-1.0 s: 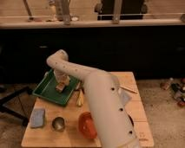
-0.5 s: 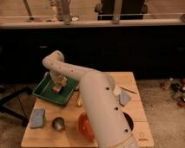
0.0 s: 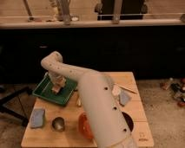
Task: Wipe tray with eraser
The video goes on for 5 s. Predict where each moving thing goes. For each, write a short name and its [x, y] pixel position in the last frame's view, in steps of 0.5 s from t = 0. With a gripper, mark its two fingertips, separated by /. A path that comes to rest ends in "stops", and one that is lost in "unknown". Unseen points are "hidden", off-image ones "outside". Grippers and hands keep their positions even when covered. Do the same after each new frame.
wooden block eraser: [58, 88] [57, 87] [58, 87] [58, 88] [60, 89] [61, 87] [56, 89] [56, 92] [61, 90] [62, 86] [60, 87]
robot's right gripper: [58, 87]/[57, 86] [58, 86]/[57, 86] [60, 85]/[59, 84] [58, 88]/[57, 88] [62, 89]/[60, 89] [62, 86]/[60, 86] [57, 88]/[56, 88] [57, 91]/[55, 91] [62, 89]/[60, 89] [64, 86]/[63, 85] [60, 87]/[59, 86]

